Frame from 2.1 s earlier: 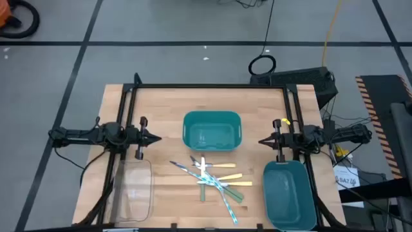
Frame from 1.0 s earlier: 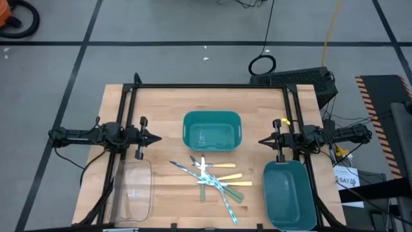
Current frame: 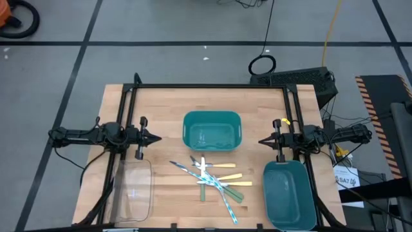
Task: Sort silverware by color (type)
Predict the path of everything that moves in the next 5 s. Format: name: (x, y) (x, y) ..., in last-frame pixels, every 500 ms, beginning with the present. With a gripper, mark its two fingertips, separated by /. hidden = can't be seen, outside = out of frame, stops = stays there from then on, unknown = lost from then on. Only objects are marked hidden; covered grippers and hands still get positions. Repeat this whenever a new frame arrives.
robot's left gripper: (162, 139)/(162, 139) (162, 139)/(162, 139) (162, 139)/(162, 139) (162, 139)/(162, 139) (162, 139)/(162, 139) (162, 139)/(162, 139) (161, 140)/(161, 140) (161, 142)/(161, 142) (170, 143)/(170, 143) (179, 162)/(179, 162) (179, 166)/(179, 166)
robot's right gripper: (258, 143)/(258, 143) (258, 143)/(258, 143) (258, 143)/(258, 143) (260, 142)/(260, 142) (256, 147)/(256, 147) (238, 158)/(238, 158) (221, 171)/(221, 171) (220, 176)/(220, 175) (222, 182)/(222, 179) (214, 190)/(215, 182) (214, 192)/(215, 184)

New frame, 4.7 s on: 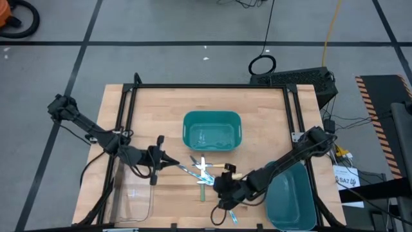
blue patterned knife: (207, 173) (207, 173) (207, 173) (207, 173) (203, 175) (202, 175) (205, 177) (209, 179) stops
robot's right gripper: (213, 189)/(214, 182) (214, 189)/(215, 181) (214, 187)/(216, 179) (214, 188)/(216, 180) (214, 184)/(216, 178) (216, 180)/(217, 179) (217, 180)/(217, 179) (223, 181)/(223, 180) stops

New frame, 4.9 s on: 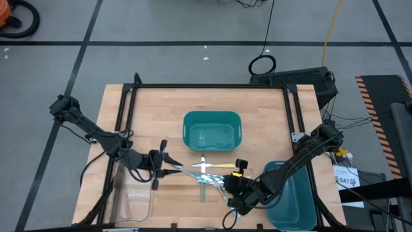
blue patterned knife: (210, 178) (215, 181) (216, 179) (211, 162) (207, 145) (208, 134) (210, 133) (212, 136) stops
robot's right gripper: (222, 179)/(222, 177) (231, 188)/(231, 186) (234, 185)/(234, 183) (231, 173)/(231, 172) (223, 147)/(223, 146) (222, 134)/(223, 133) (225, 133)/(225, 131) (222, 134)/(223, 132) (224, 134)/(225, 132) (221, 136)/(222, 132) (217, 154)/(217, 150)

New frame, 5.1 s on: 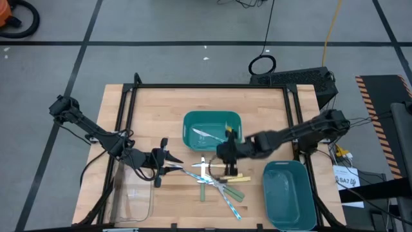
robot's left gripper: (184, 163)/(183, 169) (188, 168)/(188, 174) (190, 174)/(189, 179) (188, 178)/(188, 183) (188, 178)/(188, 183) (188, 178)/(188, 183) (188, 178)/(188, 183) (188, 178)/(188, 183) (190, 171)/(190, 182) (189, 168)/(189, 179) (187, 171)/(187, 174)
robot's right gripper: (217, 157)/(217, 153) (217, 180)/(218, 175) (202, 186)/(203, 181) (202, 185)/(203, 177) (202, 181)/(203, 175) (202, 179)/(203, 176) (201, 181)/(202, 178) (201, 181)/(202, 178) (201, 177)/(201, 175) (198, 175)/(198, 172) (197, 175)/(198, 172)

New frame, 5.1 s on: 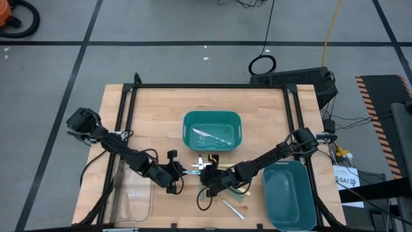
blue patterned knife: (192, 172) (192, 173) (195, 176) (195, 177) (195, 177) (195, 176) (196, 174) (200, 169) (206, 157) (211, 141) (216, 126)
robot's left gripper: (188, 171)/(187, 173) (189, 172)/(189, 174) (191, 176)/(191, 178) (191, 177)/(191, 178) (192, 176)/(191, 178) (192, 176)/(191, 177) (192, 172)/(192, 179) (197, 174)/(197, 182) (199, 174)/(198, 183) (203, 164)/(202, 173) (204, 161)/(203, 169)
robot's right gripper: (197, 175)/(198, 172) (201, 179)/(201, 174) (206, 178)/(207, 172) (208, 181)/(209, 173) (202, 181)/(204, 171) (202, 177)/(203, 174) (203, 175)/(203, 173) (208, 173)/(209, 171) (222, 157)/(222, 154) (230, 135)/(230, 132) (233, 124)/(234, 122)

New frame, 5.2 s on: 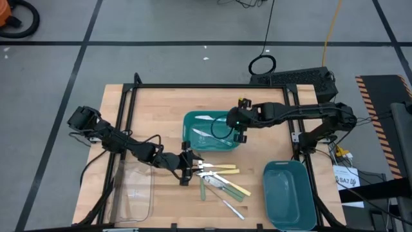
blue patterned knife: (218, 119) (216, 123) (214, 128) (214, 133) stops
robot's left gripper: (204, 160)/(203, 169) (203, 164)/(203, 172) (202, 168)/(202, 176) (202, 168)/(203, 176) (202, 168)/(203, 176) (202, 168)/(203, 176) (202, 168)/(202, 176) (201, 170)/(202, 178) (197, 177)/(198, 185) (191, 184)/(191, 193) (186, 188)/(187, 197)
robot's right gripper: (231, 122)/(231, 120) (229, 126)/(229, 123) (227, 128)/(227, 126) (226, 130)/(226, 128) (226, 131)/(226, 128) (227, 132)/(227, 127) (225, 137)/(226, 131) (227, 162)/(227, 156) (232, 187)/(232, 181) (236, 214)/(236, 207) (237, 217)/(237, 211)

